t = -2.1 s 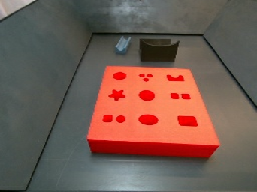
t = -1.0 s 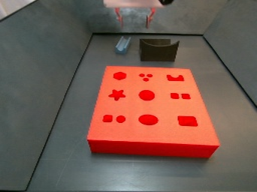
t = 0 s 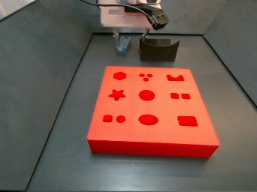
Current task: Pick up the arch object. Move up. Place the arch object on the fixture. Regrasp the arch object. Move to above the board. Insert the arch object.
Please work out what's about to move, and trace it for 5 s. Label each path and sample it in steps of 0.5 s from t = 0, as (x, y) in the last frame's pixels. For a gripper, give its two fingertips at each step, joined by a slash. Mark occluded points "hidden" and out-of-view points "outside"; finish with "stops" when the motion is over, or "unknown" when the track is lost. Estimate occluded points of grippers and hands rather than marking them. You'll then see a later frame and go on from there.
blue arch block: (123, 45) (123, 45) (123, 45) (122, 45) (119, 45) (119, 43) (120, 41) (120, 39) (120, 28) (119, 14) (125, 8)
gripper: (142, 46)/(121, 45) (142, 41)/(120, 40) (140, 48)/(118, 46) (134, 48)/(113, 46) (126, 50)/(114, 49) (124, 50)/(114, 49) (124, 50)/(115, 49) (125, 46)/(115, 46) (125, 34)/(115, 34) (125, 20)/(115, 19) (126, 2)/(114, 1)

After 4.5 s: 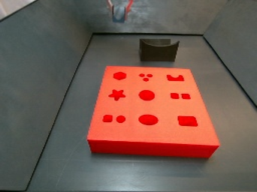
blue arch block: (119, 14) (125, 8) (130, 2) (140, 1) (150, 2) (157, 4) (161, 7) (160, 18) (159, 30) (159, 42) (159, 43)
gripper: (125, 20)/(115, 19) (126, 2)/(114, 1) (137, 0)/(125, 0) (148, 0)/(136, 0) (156, 0)/(144, 0) (169, 6)/(156, 6) (170, 5)/(157, 6) (170, 9)/(157, 9) (167, 30)/(156, 30) (167, 41)/(156, 41) (174, 42)/(150, 41)

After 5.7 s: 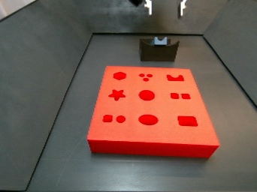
gripper: (180, 17)/(153, 17) (185, 2)/outside (185, 2)/outside (183, 2)/outside outside outside outside outside (173, 13)/(147, 12) (170, 30)/(146, 29) (169, 42)/(146, 42)

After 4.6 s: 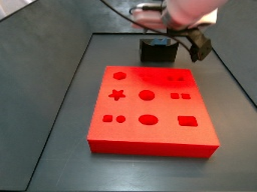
blue arch block: (159, 43) (159, 43) (159, 43) (155, 27) (151, 8) (145, 0) hidden hidden hidden hidden hidden
gripper: (170, 33)/(146, 33) (169, 43)/(146, 43) (163, 43)/(153, 43) (159, 28)/(148, 28) (157, 8)/(145, 8) outside outside outside outside outside outside

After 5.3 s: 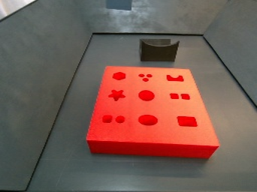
blue arch block: (119, 2) (135, 12) (149, 25) (160, 48) (172, 49) (175, 51) (181, 50) (185, 48) (187, 49) (185, 54) (183, 59)
gripper: outside outside (163, 19)/(144, 17) (173, 47)/(156, 45) (184, 43)/(167, 42) (185, 47)/(169, 46) (190, 45)/(174, 45) (196, 43)/(180, 43) (195, 44)/(179, 45) (191, 54)/(175, 54) (191, 56)/(175, 56)

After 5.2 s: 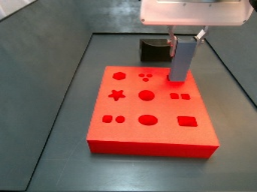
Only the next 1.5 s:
blue arch block: (182, 61) (181, 61) (179, 63) (173, 68)
gripper: (191, 56)/(175, 56) (190, 55)/(174, 55) (187, 60)/(172, 60) (182, 61)/(167, 61)

